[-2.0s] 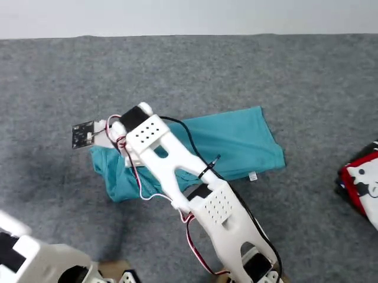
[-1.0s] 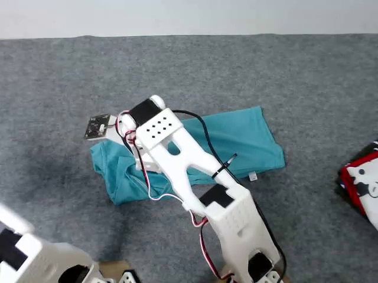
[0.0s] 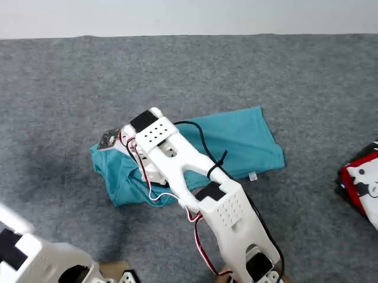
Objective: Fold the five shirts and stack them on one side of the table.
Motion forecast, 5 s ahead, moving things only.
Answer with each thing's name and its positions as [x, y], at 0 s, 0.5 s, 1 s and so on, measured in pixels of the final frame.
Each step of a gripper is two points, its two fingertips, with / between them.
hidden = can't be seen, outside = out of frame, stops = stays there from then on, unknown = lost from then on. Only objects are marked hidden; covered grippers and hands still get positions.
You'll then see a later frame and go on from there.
right gripper: [162, 186]/[167, 183] [167, 166]/[171, 163] [167, 161]/[171, 158] [167, 174]/[171, 171] [166, 187]/[170, 184] [167, 189]/[171, 186] [180, 177]/[185, 173] [180, 166]/[184, 163] [167, 165]/[171, 162] [160, 161]/[164, 158] [185, 140]/[190, 138]

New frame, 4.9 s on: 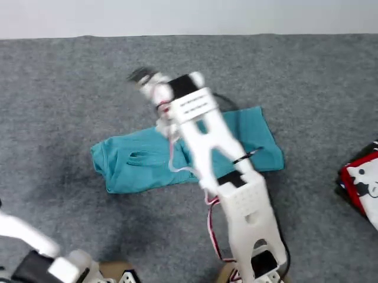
teal shirt: [188, 153] [188, 153] [188, 153] [188, 153] [188, 153] [188, 153] [188, 153] [195, 151] [206, 149] [218, 146] [217, 146]
left gripper: outside outside outside outside [0, 208]/[3, 207] [0, 208]/[3, 207] [0, 208]/[3, 207] [0, 207]/[3, 206] [0, 206]/[4, 206] [2, 203]/[7, 203] [5, 200]/[11, 199]
right gripper: [179, 142]/[184, 139] [208, 134]/[216, 131] [237, 126]/[248, 123] [250, 123]/[263, 120] [252, 119]/[266, 117] [258, 116]/[274, 114] [256, 127]/[272, 127] [261, 135]/[274, 134] [276, 132]/[283, 132] [290, 129]/[294, 129] [277, 123]/[281, 123]

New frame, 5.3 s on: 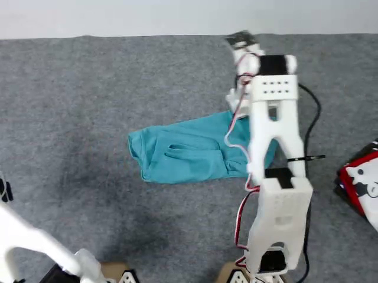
teal shirt: [204, 148] [192, 149] [180, 150] [177, 151] [178, 155] stops
left gripper: [5, 200]/[11, 199] [8, 202]/[14, 201] [10, 204]/[17, 203] [11, 204]/[17, 203] [11, 204]/[17, 203] [17, 209]/[25, 210] [15, 207]/[22, 207] [14, 205]/[20, 205] [14, 205]/[20, 205] [14, 205]/[20, 205] [18, 201]/[24, 201]
right gripper: [246, 119]/[250, 118] [201, 130]/[205, 128] [157, 141]/[161, 138] [141, 147]/[145, 144] [133, 146]/[146, 137] [158, 148]/[167, 141] [145, 164]/[152, 160] [142, 176]/[147, 172] [149, 181]/[154, 177] [151, 185]/[156, 182] [159, 185]/[164, 182]

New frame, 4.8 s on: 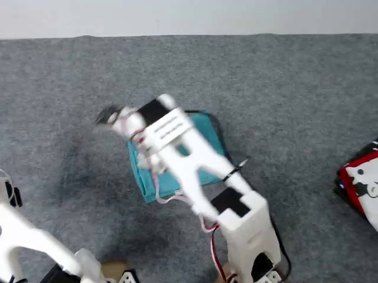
teal shirt: [178, 155] [178, 155] [178, 155] [178, 155] [178, 156] [181, 152] [182, 139] [180, 134] stops
left gripper: [14, 205]/[20, 205] [24, 195]/[31, 195] [28, 198]/[35, 199] [31, 202]/[38, 205] stops
right gripper: [161, 176]/[165, 173] [157, 199]/[161, 196] [160, 170]/[165, 166] [192, 155]/[202, 151] [205, 158]/[214, 153] [216, 151]/[221, 147] [216, 129]/[219, 125] [210, 120]/[215, 112] [211, 108]/[224, 100] [204, 109]/[226, 105] [189, 123]/[219, 122]

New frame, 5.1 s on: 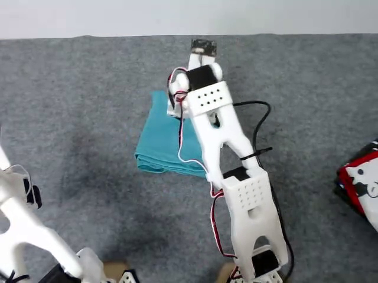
teal shirt: [180, 134] [180, 134] [180, 134] [180, 134] [179, 132] [193, 115] [216, 91] [239, 66] [303, 104] [367, 141] [371, 165]
left gripper: [32, 204]/[39, 206] [36, 208]/[43, 210] [40, 211]/[46, 214] [40, 211]/[46, 214] [42, 213]/[49, 216] [43, 213]/[50, 216] [43, 213]/[49, 216] [43, 212]/[48, 215] [41, 210]/[47, 213] stops
right gripper: [187, 126]/[217, 126] [181, 131]/[213, 131] [176, 136]/[208, 136] [176, 136]/[205, 135] [182, 133]/[197, 133] [200, 118]/[206, 119] [226, 97]/[231, 98] [251, 75]/[256, 77] [313, 113]/[317, 116] [375, 152]/[377, 156] outside

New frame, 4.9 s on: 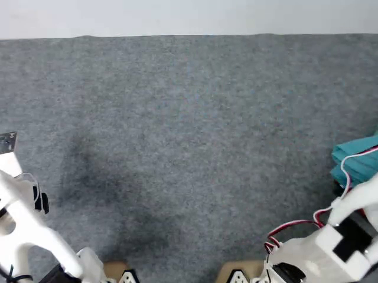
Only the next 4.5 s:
teal shirt: [371, 163] [371, 172] [376, 185] [376, 186] [375, 186] stops

